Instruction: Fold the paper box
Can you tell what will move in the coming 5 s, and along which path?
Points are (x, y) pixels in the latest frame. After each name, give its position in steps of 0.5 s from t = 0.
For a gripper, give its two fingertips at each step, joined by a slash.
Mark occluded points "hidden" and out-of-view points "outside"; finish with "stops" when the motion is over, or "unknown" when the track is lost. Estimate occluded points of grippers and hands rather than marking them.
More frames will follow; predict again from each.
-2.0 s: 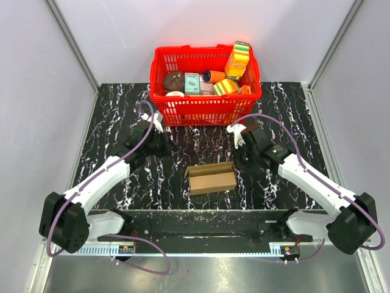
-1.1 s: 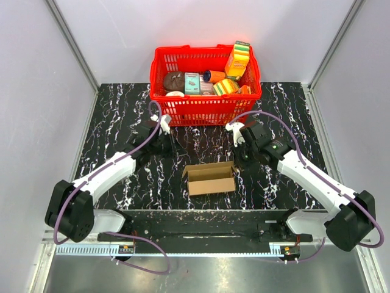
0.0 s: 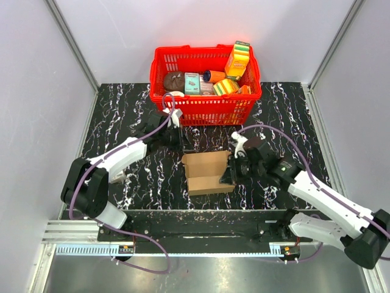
brown cardboard box: (209, 173) (209, 173) (209, 173) (208, 173) (208, 173) (208, 173) (208, 173) (208, 173) (208, 173) (205, 171) (202, 167)
robot's right gripper: (221, 181)/(221, 181) (217, 183)/(217, 183) (218, 184)/(218, 184) (220, 192)/(220, 192) (223, 209)/(223, 209) (213, 185)/(213, 185) (214, 181)/(214, 181) (215, 185)/(215, 185) (215, 186)/(215, 186) (220, 196)/(220, 196) (223, 202)/(223, 202)

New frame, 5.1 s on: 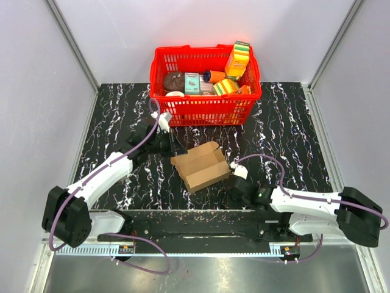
brown cardboard box: (201, 167) (201, 167) (201, 167) (202, 168) (203, 173) (205, 177) (204, 182) (204, 179) (209, 183) (214, 186) (219, 190)
robot's left gripper: (187, 151)/(187, 151) (194, 155)/(194, 155) (206, 164)/(206, 164) (209, 169)/(209, 169) (212, 172)/(212, 172) (217, 179)/(217, 179) (219, 183)/(219, 183) (218, 189)/(218, 189) (225, 191)/(225, 191) (232, 197)/(232, 197) (234, 194)/(234, 194)
robot's right gripper: (223, 202)/(223, 202) (219, 190)/(219, 190) (227, 189)/(227, 189) (227, 198)/(227, 198) (222, 192)/(222, 192) (223, 190)/(223, 190) (220, 188)/(220, 188) (239, 191)/(240, 192) (249, 187)/(251, 188) (254, 186)/(256, 187) (259, 184)/(261, 186)

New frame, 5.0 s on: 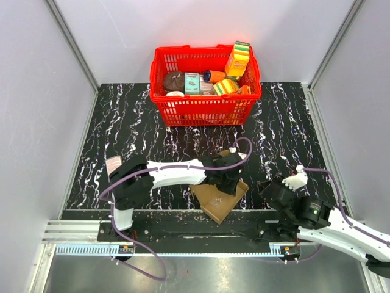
brown cardboard box: (219, 190) (222, 194) (224, 193) (220, 194) (221, 196) (224, 199) (222, 197) (212, 187) (204, 178) stops
robot's left gripper: (234, 194)/(234, 194) (241, 190)/(241, 190) (240, 154)/(240, 154) (190, 142)/(190, 142) (190, 151)/(190, 151) (187, 152)/(187, 152) (187, 155)/(187, 155) (180, 152)/(180, 152) (174, 150)/(174, 150) (170, 150)/(170, 150) (162, 134)/(168, 133)
robot's right gripper: (259, 184)/(261, 186) (262, 183)/(264, 185) (249, 192)/(249, 192) (240, 195)/(240, 195) (244, 196)/(244, 196) (243, 215)/(243, 215) (230, 214)/(230, 214) (208, 209)/(208, 209) (197, 195)/(197, 195) (191, 198)/(191, 198) (216, 140)/(221, 140)

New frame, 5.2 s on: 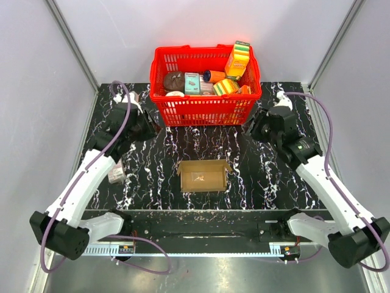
brown cardboard box: (204, 176) (204, 176) (204, 176) (203, 177) (201, 178) (201, 178) (201, 178) (201, 178) (201, 179) (199, 181) (198, 183)
robot's left gripper: (154, 131)/(160, 129) (170, 165)/(171, 165) (179, 166)/(179, 166) (183, 174)/(183, 174) (182, 176)/(182, 176) (188, 176)/(188, 176) (190, 143)/(196, 146) (169, 150)/(180, 146) (174, 160)/(185, 157) (179, 162)/(190, 160) (177, 169)/(188, 166)
robot's right gripper: (244, 126)/(250, 129) (240, 163)/(243, 164) (231, 164)/(233, 164) (226, 171)/(228, 172) (228, 176)/(230, 177) (236, 179)/(238, 180) (236, 178)/(240, 179) (234, 155)/(244, 160) (226, 161)/(236, 168) (216, 166)/(226, 174) (214, 168)/(221, 175)

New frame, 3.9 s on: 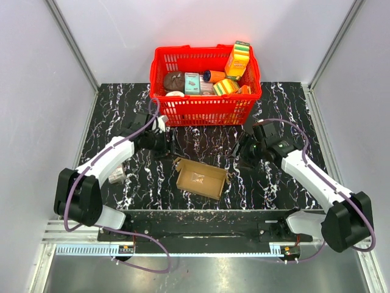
brown cardboard box: (201, 178) (200, 180) (198, 183) (197, 185) (196, 186) (196, 187) (195, 188) (196, 190) (198, 190) (203, 181) (206, 176)
robot's left gripper: (173, 159)/(184, 156) (179, 161)/(190, 159) (177, 169)/(188, 166) (176, 169)/(187, 167) (174, 177)/(184, 175) (171, 181)/(181, 179) (168, 186)/(179, 185) (168, 186)/(178, 185) (174, 181)/(184, 180) (182, 169)/(192, 168) (176, 158)/(190, 157)
robot's right gripper: (226, 158)/(236, 165) (217, 166)/(227, 173) (214, 168)/(221, 175) (213, 170)/(220, 176) (213, 174)/(218, 178) (216, 179)/(221, 183) (216, 181)/(223, 186) (216, 184)/(222, 187) (216, 181)/(220, 183) (220, 171)/(226, 173) (228, 159)/(241, 163)

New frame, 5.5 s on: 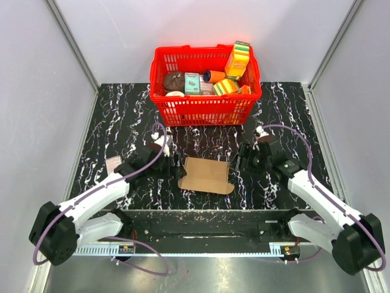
robot's left gripper: (170, 171)/(185, 172) (173, 173)/(188, 174) (179, 175)/(193, 177) (179, 179)/(192, 182) (177, 179)/(190, 181) (179, 177)/(192, 180) (179, 179)/(191, 182) (181, 180)/(192, 182) (182, 181)/(192, 183) (183, 181)/(192, 183) (185, 179)/(193, 181)
robot's right gripper: (230, 166)/(243, 168) (223, 182)/(238, 184) (220, 185)/(233, 187) (217, 185)/(230, 188) (220, 181)/(233, 183) (219, 185)/(228, 186) (218, 185)/(227, 186) (217, 186)/(225, 188) (218, 187)/(224, 188) (218, 187)/(224, 189) (221, 184)/(226, 185)

